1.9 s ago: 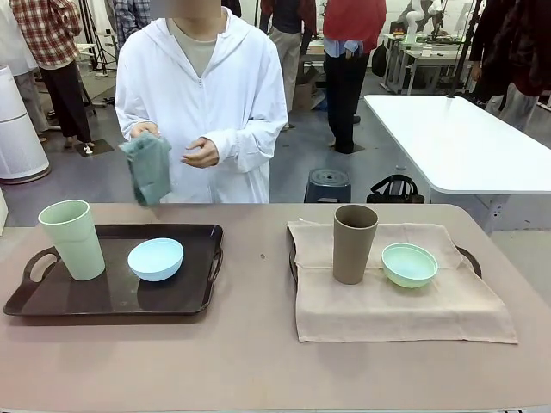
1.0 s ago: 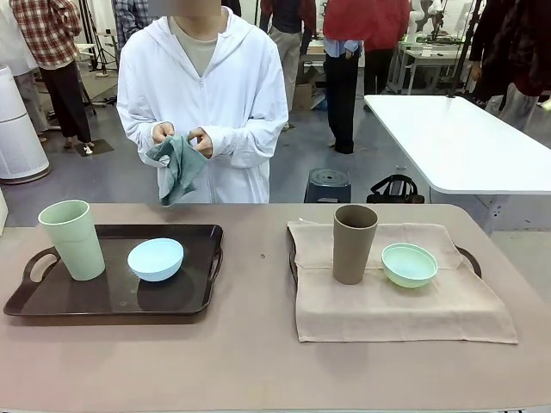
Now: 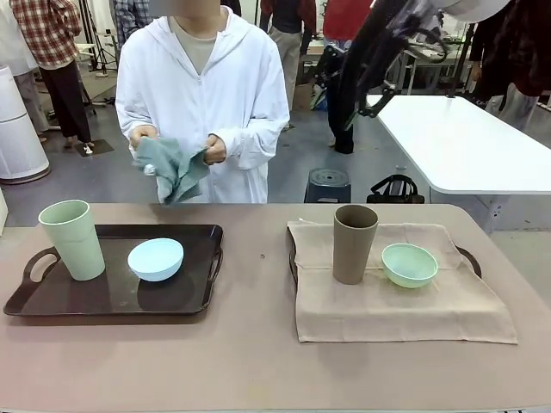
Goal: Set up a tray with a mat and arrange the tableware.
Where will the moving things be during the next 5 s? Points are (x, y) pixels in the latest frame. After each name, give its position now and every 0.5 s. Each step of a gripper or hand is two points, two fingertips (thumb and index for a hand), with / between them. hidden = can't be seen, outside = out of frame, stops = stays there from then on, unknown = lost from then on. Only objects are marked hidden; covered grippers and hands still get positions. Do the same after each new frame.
teal cloth mat: (172, 169) (176, 166) (177, 164) (171, 157) (161, 144) (171, 151) (174, 146) (174, 146) (175, 146) (179, 148) (184, 152)
hand on the left: (152, 138)/(139, 145) (123, 137)/(110, 141) (111, 135)/(97, 138) (112, 116)/(99, 120) (116, 74)/(107, 82) (164, 87)/(160, 93) (163, 87)/(161, 96) (155, 99)/(152, 108) (147, 112)/(144, 120) (154, 127)/(149, 135) (165, 139)/(160, 147)
hand on the right: (208, 145)/(204, 153) (241, 154)/(243, 162) (254, 156)/(258, 164) (244, 162)/(247, 172) (218, 182)/(220, 192) (225, 153)/(220, 160) (198, 112)/(191, 119) (195, 118)/(189, 125) (192, 123)/(186, 131) (193, 131)/(188, 139) (197, 139)/(192, 146)
robot's left gripper: outside outside outside outside outside outside outside/(14, 190) outside/(15, 190) outside/(18, 192) outside/(31, 213) (23, 244)/(52, 219)
robot's right gripper: (346, 127)/(316, 106) (349, 122)/(319, 101) (272, 149)/(238, 133) (236, 168)/(199, 160) (228, 180)/(191, 174) (225, 183)/(190, 177) (200, 204)/(166, 200) (200, 207)/(165, 203) (200, 215)/(166, 212) (203, 232)/(169, 230) (199, 242)/(166, 240)

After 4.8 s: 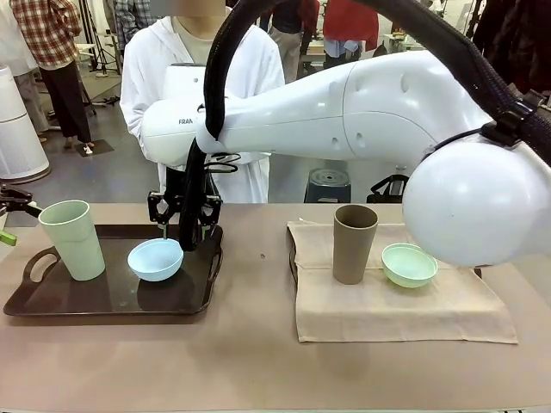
light green cup: (74, 240) (74, 240) (74, 240) (74, 240) (74, 240) (74, 240) (74, 240) (74, 240) (74, 240) (75, 239) (59, 217)
light blue bowl: (156, 259) (156, 259) (156, 259) (156, 259) (156, 259) (156, 259) (156, 259) (156, 259) (155, 259) (150, 257) (149, 233)
teal cloth mat: (182, 151) (186, 154) (189, 158) (192, 161) (193, 163) (189, 163) (186, 167) (183, 171) (178, 169) (172, 150) (172, 141)
hand on the left: (164, 138)/(158, 145) (168, 142)/(162, 149) (173, 146)/(166, 153) (176, 149)/(169, 156) (176, 151)/(169, 157) (168, 148)/(160, 155) (146, 142)/(139, 150) (123, 137)/(118, 144) (107, 122)/(104, 133) (92, 86)/(98, 101) (88, 72)/(96, 86)
hand on the right: (196, 137)/(191, 145) (199, 141)/(194, 149) (202, 146)/(196, 154) (204, 149)/(199, 157) (207, 151)/(201, 158) (208, 151)/(205, 158) (222, 149)/(220, 158) (236, 148)/(236, 157) (241, 135)/(242, 143) (242, 100)/(238, 109) (244, 85)/(238, 94)
robot's left gripper: (17, 243)/(46, 218) (23, 243)/(52, 219) (25, 244)/(53, 221) (39, 247)/(61, 225) (52, 252)/(73, 228) (60, 255)/(82, 231) (66, 263)/(88, 237) (70, 264)/(92, 239) (82, 258)/(93, 245) (82, 260)/(95, 244) (75, 260)/(94, 238)
robot's right gripper: (200, 239)/(167, 238) (198, 242)/(165, 241) (202, 242)/(169, 241) (204, 245)/(173, 244) (204, 247)/(172, 246) (204, 246)/(172, 246) (200, 255)/(169, 255) (196, 258)/(165, 257) (184, 257)/(168, 257) (178, 258)/(173, 258) (177, 252)/(175, 252)

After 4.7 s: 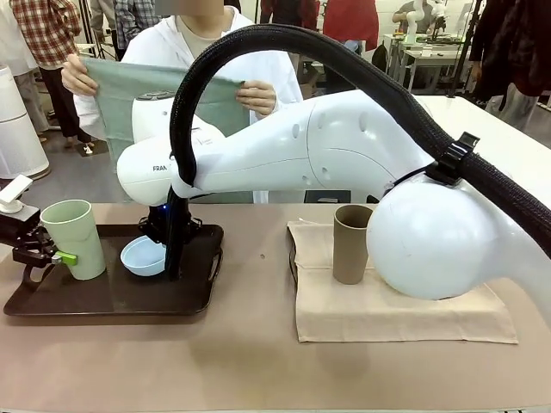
light green cup: (75, 239) (48, 202) (29, 175) (16, 153) (8, 140) (8, 140) (8, 140) (8, 140) (8, 140) (20, 154) (66, 201)
light blue bowl: (148, 255) (149, 219) (150, 194) (151, 177) (152, 167) (152, 167) (152, 167) (152, 167) (152, 167) (155, 175) (168, 223)
teal cloth mat: (170, 139) (173, 142) (158, 165) (132, 203) (115, 239) (112, 271) (113, 277) stops
hand on the left: (85, 70)/(96, 85) (90, 73)/(96, 86) (70, 109)/(73, 121) (34, 167)/(34, 181) (11, 215)/(8, 229) (10, 247)/(1, 263) (48, 236)/(34, 247) (92, 211)/(79, 218) outside outside outside
hand on the right: (244, 83)/(237, 92) (244, 87)/(239, 96) (233, 124)/(226, 134) (214, 185)/(205, 195) (206, 234)/(199, 245) (212, 264)/(218, 280) (219, 240)/(223, 251) (237, 208)/(237, 214) outside outside outside
robot's left gripper: (83, 258)/(94, 246) (66, 245)/(85, 223) (11, 178)/(35, 153) outside/(25, 141) (2, 169)/(27, 143) (2, 169)/(27, 143) (2, 169)/(27, 143) (2, 169)/(27, 143) (2, 169)/(27, 143) (20, 184)/(43, 159) (71, 227)/(91, 204)
robot's right gripper: (175, 256)/(173, 256) (177, 235)/(176, 235) (190, 178)/(188, 177) (189, 167)/(187, 167) (190, 168)/(188, 168) (190, 168)/(188, 168) (190, 168)/(188, 168) (190, 168)/(188, 168) (190, 168)/(188, 168) (192, 180)/(190, 180) (196, 226)/(194, 226)

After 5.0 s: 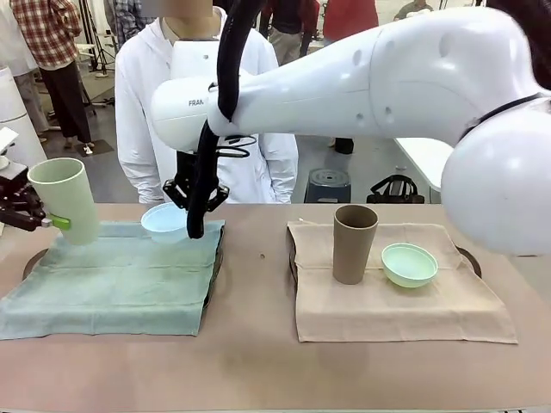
light green cup: (66, 201) (71, 211) (76, 220) (81, 230) (86, 234) stops
light blue bowl: (168, 223) (165, 234) (163, 245) (164, 253) (167, 251) stops
robot's left gripper: (71, 227)/(91, 204) (74, 235)/(94, 213) (77, 243)/(98, 220) (84, 255)/(104, 232) (89, 258)/(108, 236) (87, 258)/(109, 234) (74, 250)/(95, 225) (44, 241)/(63, 217) (17, 222)/(23, 193) (10, 222)/(10, 195) (65, 184)/(50, 173)
robot's right gripper: (196, 226)/(194, 226) (192, 234)/(190, 234) (190, 244)/(188, 244) (191, 252)/(189, 252) (194, 252)/(193, 252) (212, 249)/(177, 248) (212, 232)/(182, 232) (222, 220)/(189, 221) (243, 205)/(207, 208) (260, 188)/(222, 191) (266, 188)/(229, 189)

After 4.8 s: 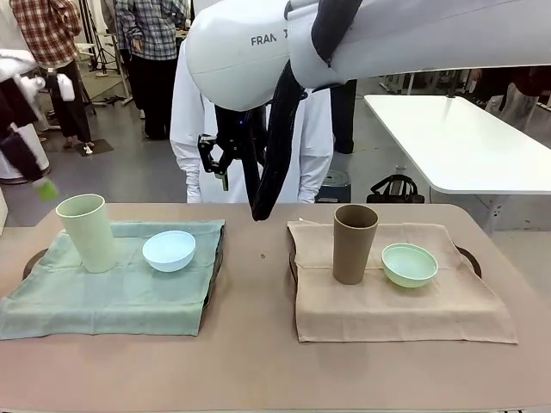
robot's left gripper: (50, 199)/(42, 184) (63, 189)/(50, 177) (62, 190)/(50, 178) (62, 191)/(49, 179) (73, 211)/(45, 200) (76, 212)/(44, 203) (62, 199)/(34, 200) outside outside outside outside
robot's right gripper: (265, 187)/(228, 188) (263, 187)/(225, 188) (263, 187)/(226, 188) (264, 187)/(226, 188) (323, 178)/(285, 172) (363, 188)/(323, 181) (389, 175)/(356, 161) (492, 195)/(475, 165) (545, 218)/(544, 180) outside outside

